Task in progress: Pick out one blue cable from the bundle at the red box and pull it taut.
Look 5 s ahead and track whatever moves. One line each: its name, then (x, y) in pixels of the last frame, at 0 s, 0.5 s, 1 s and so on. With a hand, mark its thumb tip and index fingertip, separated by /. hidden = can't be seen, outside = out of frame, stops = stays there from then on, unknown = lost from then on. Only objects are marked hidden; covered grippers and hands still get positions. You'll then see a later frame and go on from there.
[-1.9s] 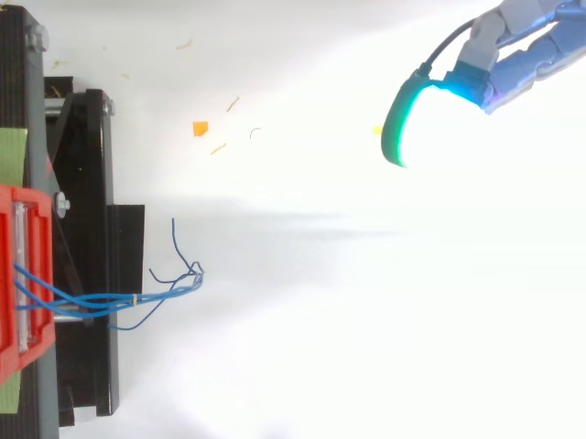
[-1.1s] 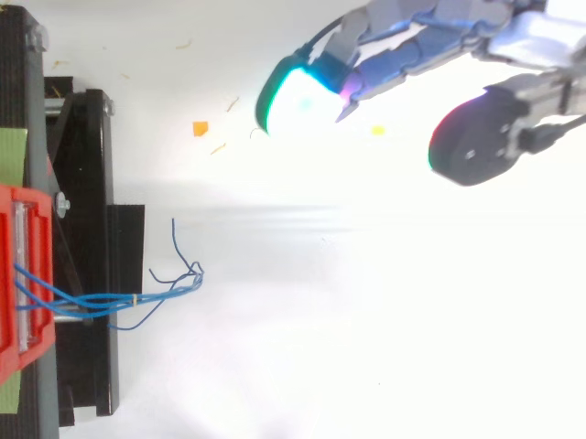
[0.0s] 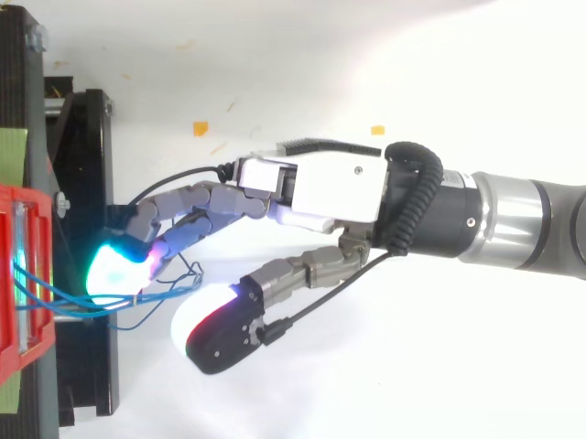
blue cable: (136, 296) (136, 296) (140, 297) (146, 301) (145, 295) (144, 291) (140, 289) (138, 294) (141, 311) (145, 321) (146, 325)
blue cable: (126, 300) (126, 300) (130, 302) (136, 305) (136, 300) (135, 296) (131, 295) (129, 303) (130, 320) (132, 329) (133, 333)
blue cable: (123, 306) (123, 306) (126, 308) (133, 309) (133, 306) (132, 303) (128, 301) (125, 309) (126, 326) (127, 335) (128, 339)
robot hand with glowing fingertips: (180, 353)/(105, 306) (170, 371)/(108, 328) (158, 362)/(115, 337) (147, 362)/(117, 345) (149, 344)/(128, 338) (149, 326)/(135, 329) (141, 307)/(127, 315) (139, 312)/(121, 313) (155, 356)/(120, 329) (166, 376)/(124, 339) (167, 368)/(130, 340)

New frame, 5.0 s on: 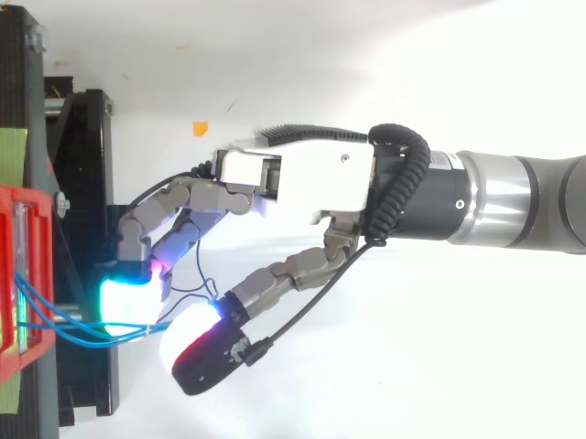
blue cable: (146, 325) (145, 337) (144, 344) (140, 363) (138, 370) (141, 347) (145, 324) (146, 312) (145, 316) (153, 309) (159, 303)
blue cable: (133, 333) (130, 344) (128, 350) (123, 368) (121, 378) (126, 355) (131, 331) (133, 320) (133, 323) (140, 309) (146, 301)
blue cable: (128, 339) (125, 350) (124, 356) (118, 372) (116, 381) (122, 359) (128, 336) (130, 325) (130, 329) (137, 319) (144, 313)
robot hand with glowing fingertips: (167, 368)/(130, 340) (160, 377)/(123, 353) (157, 383)/(118, 361) (149, 403)/(109, 383) (140, 398)/(112, 394) (143, 377)/(114, 373) (146, 356)/(117, 352) (146, 345)/(118, 342) (142, 346)/(121, 346) (148, 334)/(133, 337) (156, 334)/(143, 333)

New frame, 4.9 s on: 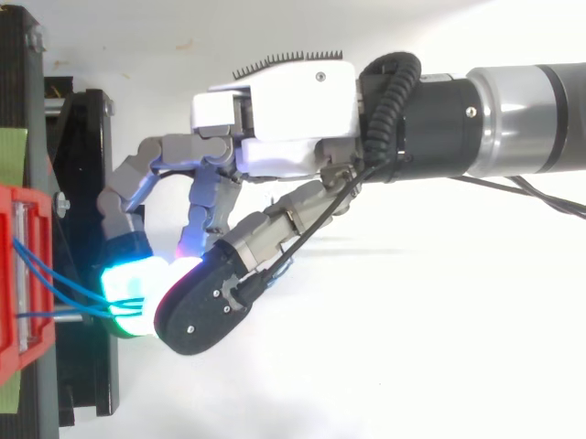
blue cable: (159, 304) (159, 298) (157, 294) (157, 294) (157, 293) (156, 289) (155, 290) (155, 290) (156, 291) (156, 290) (153, 286)
robot hand with glowing fingertips: (155, 330)/(142, 333) (162, 348)/(146, 333) (166, 350)/(156, 329) (167, 347)/(149, 330) (163, 339)/(143, 329) (161, 340)/(151, 325) (171, 352)/(154, 327) (165, 340)/(143, 328) (160, 332)/(136, 329) (162, 343)/(143, 328) (171, 348)/(156, 325)

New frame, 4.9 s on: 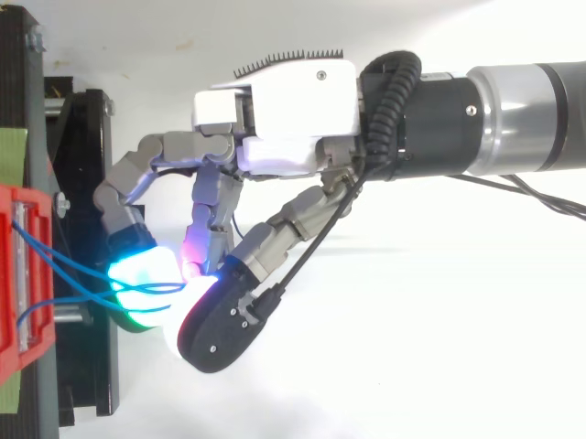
blue cable: (153, 285) (154, 288) (155, 291) (155, 290) (156, 288) (158, 288) (158, 291) (158, 295) (159, 295) (160, 297) (162, 299)
blue cable: (143, 291) (143, 294) (143, 298) (143, 297) (144, 296) (146, 296) (146, 298) (146, 299) (146, 299) (147, 302) (148, 305)
blue cable: (140, 310) (140, 313) (139, 316) (138, 321) (138, 332) (140, 335) (140, 335) (140, 335) (140, 332) (142, 326) (143, 327)
robot hand with glowing fingertips: (172, 349)/(157, 325) (167, 344)/(152, 328) (162, 338)/(148, 331) (165, 345)/(154, 329) (179, 357)/(159, 330) (191, 365)/(163, 329) (181, 351)/(153, 331) (165, 333)/(139, 332) (152, 326)/(137, 333) (158, 336)/(145, 333) (165, 343)/(146, 334)

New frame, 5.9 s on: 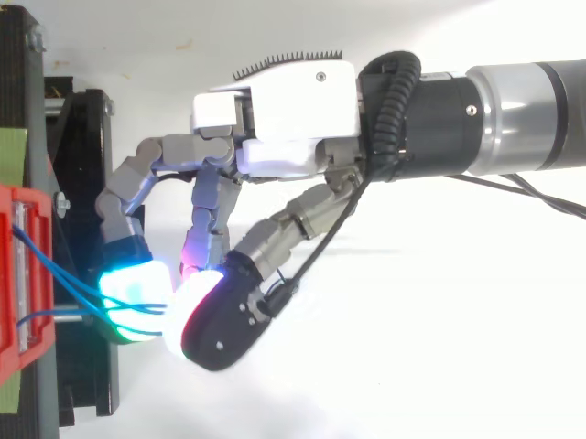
blue cable: (166, 305) (165, 307) (164, 317) (164, 323) (164, 336) (164, 331) (163, 315) (162, 299) (162, 288) (162, 275) (162, 267)
blue cable: (151, 311) (151, 310) (149, 323) (149, 327) (149, 338) (149, 341) (149, 339) (150, 337) (150, 326) (151, 316) (150, 311)
blue cable: (146, 333) (146, 333) (144, 341) (144, 347) (143, 353) (143, 358) (143, 362) (143, 365) (143, 366) (145, 353) (144, 350)
robot hand with glowing fingertips: (173, 348)/(142, 339) (144, 324)/(140, 339) (158, 340)/(152, 337) (164, 346)/(154, 337) (187, 365)/(162, 338) (190, 373)/(160, 345) (180, 375)/(152, 356) (169, 376)/(144, 367) (176, 375)/(152, 361) (164, 329)/(155, 350) (162, 327)/(158, 341)

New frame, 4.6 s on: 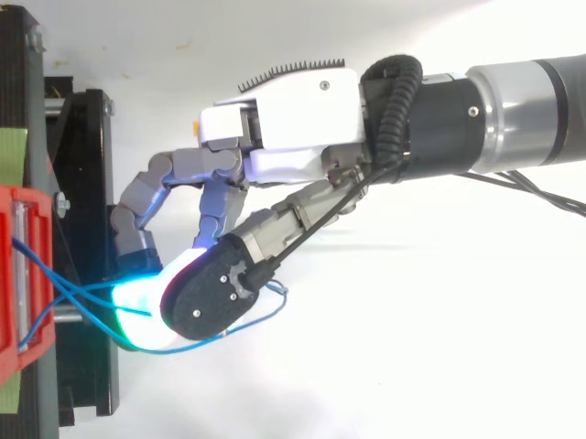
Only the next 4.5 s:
blue cable: (162, 273) (162, 266) (162, 267) (162, 267) (162, 268) (165, 271) (162, 271) (155, 263) (149, 265) (147, 269)
blue cable: (151, 314) (150, 310) (147, 321) (144, 331) (141, 342) (103, 389) (66, 426) (69, 423) stops
blue cable: (146, 350) (144, 349) (133, 364) (123, 378) (113, 392) (78, 415) (74, 427) (81, 429) stops
robot hand with glowing fingertips: (160, 318)/(155, 348) (162, 329)/(158, 339) (176, 342)/(160, 343) (189, 355)/(161, 347) (202, 368)/(163, 351) (203, 368)/(153, 361) (216, 351)/(175, 341) (170, 303)/(163, 329) (154, 286)/(147, 311) (146, 302)/(136, 316)

